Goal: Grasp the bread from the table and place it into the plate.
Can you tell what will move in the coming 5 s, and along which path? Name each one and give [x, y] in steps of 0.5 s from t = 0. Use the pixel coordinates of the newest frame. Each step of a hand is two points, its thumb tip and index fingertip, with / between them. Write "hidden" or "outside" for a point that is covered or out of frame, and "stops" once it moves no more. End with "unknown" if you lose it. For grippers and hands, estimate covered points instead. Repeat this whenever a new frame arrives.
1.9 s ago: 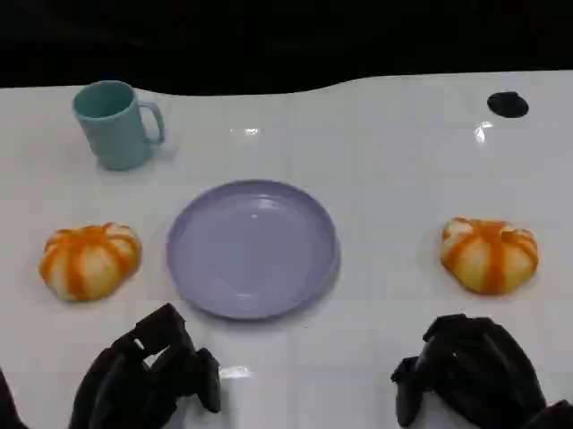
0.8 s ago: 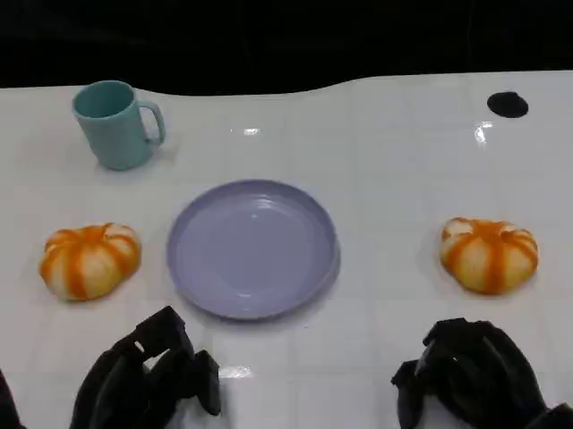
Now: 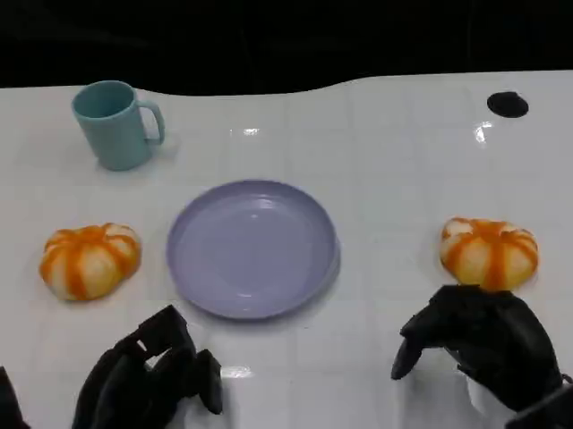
orange-striped bread roll: [489, 255] [489, 255] [489, 255] [489, 255] [489, 255] [489, 255] [489, 255] [489, 255] [489, 256] [492, 260] [494, 266]
right robot hand: [397, 375]/[403, 332] [424, 340]/[425, 261] [452, 304]/[447, 189] [462, 310]/[446, 182] [475, 307]/[449, 183] [486, 308]/[459, 192] [495, 310]/[469, 202] [475, 303]/[455, 205] [470, 302]/[446, 212] [475, 298]/[454, 232] [464, 279]/[459, 254]

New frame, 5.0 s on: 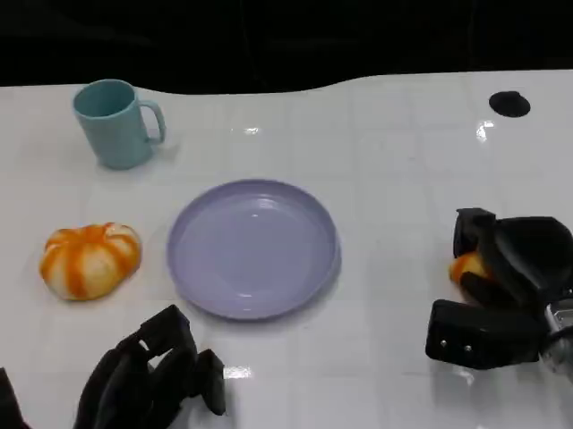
orange-striped bread roll: [494, 266] [484, 264] [440, 230] [383, 202] [318, 209] [283, 245] [255, 272] [247, 273] stops
right robot hand: [464, 279]/[459, 254] [455, 270]/[449, 252] [420, 240]/[406, 221] [371, 216]/[352, 197] [305, 224]/[285, 205] [274, 252]/[251, 203] [260, 272]/[236, 187] [278, 280]/[252, 181] [308, 288]/[285, 212] [347, 318]/[335, 271] [387, 355]/[387, 334]

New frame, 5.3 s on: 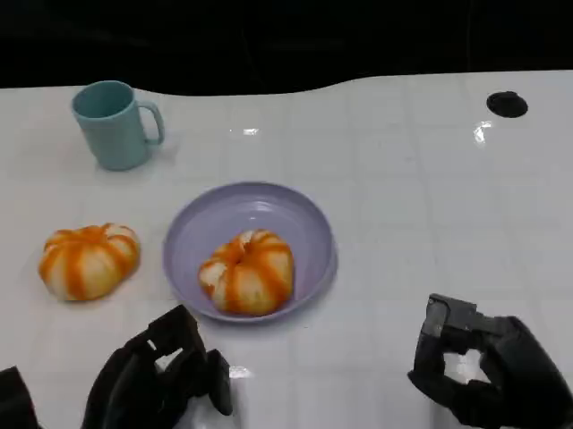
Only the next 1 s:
right robot hand: [412, 376]/[419, 372] [414, 386]/[422, 384] [420, 388]/[427, 389]

